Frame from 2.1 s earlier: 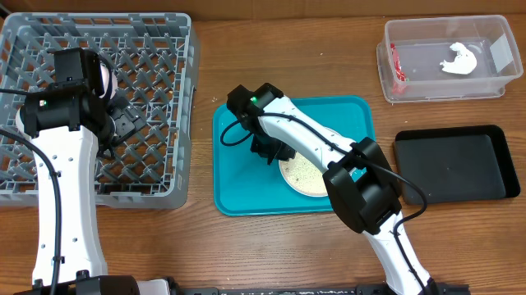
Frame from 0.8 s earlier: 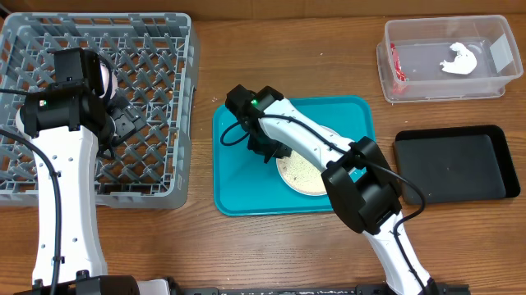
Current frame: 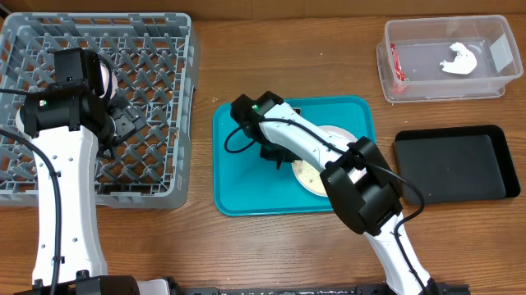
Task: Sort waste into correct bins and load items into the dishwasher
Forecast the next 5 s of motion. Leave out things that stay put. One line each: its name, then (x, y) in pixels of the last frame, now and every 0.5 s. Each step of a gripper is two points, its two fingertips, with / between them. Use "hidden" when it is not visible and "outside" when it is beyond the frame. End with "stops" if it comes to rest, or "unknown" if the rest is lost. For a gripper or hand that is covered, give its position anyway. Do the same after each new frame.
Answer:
pale pink plate: (327, 161) (347, 153) (367, 143) (413, 118) (460, 125) (465, 135) (466, 133) (456, 139) (454, 133) (458, 128) (464, 124)
white rice: (321, 170) (339, 166) (358, 155) (401, 131) (457, 141) (471, 158) (464, 164) (463, 169) stops
robot's right gripper: (297, 156)/(297, 156) (312, 151)/(312, 151) (330, 141)/(330, 141) (382, 101)/(382, 101) (443, 99)/(443, 99) (453, 97)/(453, 97) (472, 94)/(472, 94) (473, 105)/(473, 105) (471, 100)/(471, 100) (486, 87)/(486, 87) (487, 91)/(487, 91)

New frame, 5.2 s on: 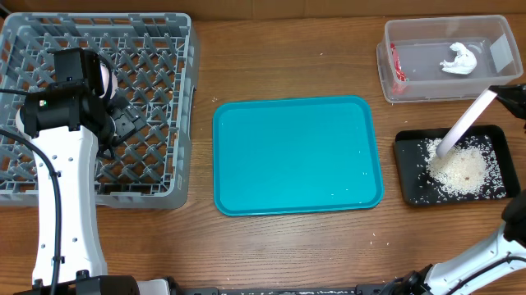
pale pink plate: (466, 123) (425, 117) (338, 117) (270, 145) (265, 158) stops
robot's left gripper: (87, 159)/(126, 129) (87, 159)/(126, 129) (87, 159)/(126, 129) (87, 159)/(126, 129) (87, 159)/(126, 129) (87, 159)/(126, 129) (89, 156)/(128, 126) (188, 142)/(225, 126) (286, 156)/(313, 165) (286, 165)/(301, 171) (292, 169)/(298, 171)
robot's right gripper: (489, 90)/(489, 90) (433, 82)/(433, 82) (316, 103)/(316, 103) (240, 135)/(240, 135) (217, 150)/(249, 151) (270, 103)/(313, 111) (379, 46)/(417, 69) (403, 42)/(439, 69) stops

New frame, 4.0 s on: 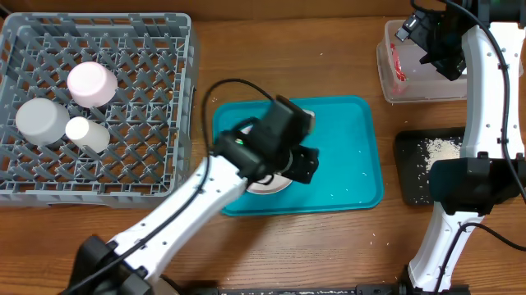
pale pink plate: (263, 159) (263, 159) (263, 159) (253, 150) (205, 102) (172, 75) (166, 76) (173, 94) stops
robot's left gripper: (286, 156)/(313, 165) (286, 165)/(301, 171) (292, 169)/(298, 171) (298, 167)/(298, 167) (219, 79)/(219, 79) (175, 71)/(175, 71) (157, 64)/(165, 58) (162, 81)/(169, 66) (164, 150)/(186, 150) (187, 225)/(219, 237) (158, 264)/(192, 243)

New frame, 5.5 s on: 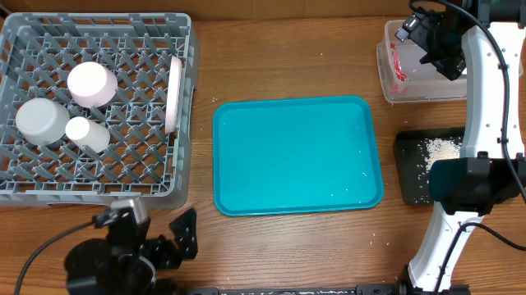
robot's left gripper: (147, 220)/(188, 214) (167, 173)/(206, 181) (148, 176)/(189, 174) stops
robot's right gripper: (403, 41)/(439, 68) (403, 42)/(439, 68) (403, 42)/(439, 68) (403, 42)/(439, 68) (403, 41)/(439, 68) (402, 42)/(438, 68) (401, 27)/(442, 54) (420, 19)/(470, 44) outside/(501, 25) (391, 101)/(430, 116) (379, 139)/(413, 148)

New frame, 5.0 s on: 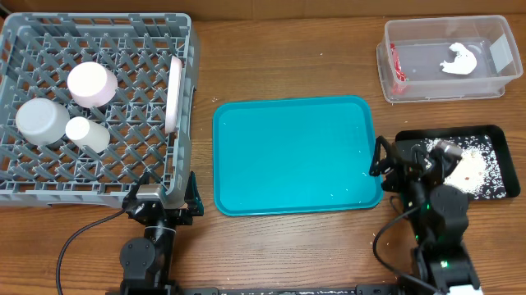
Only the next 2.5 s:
robot's right gripper: (379, 139)/(413, 148) (379, 161)/(412, 165) (392, 163)/(431, 166) (392, 164)/(435, 166) stops

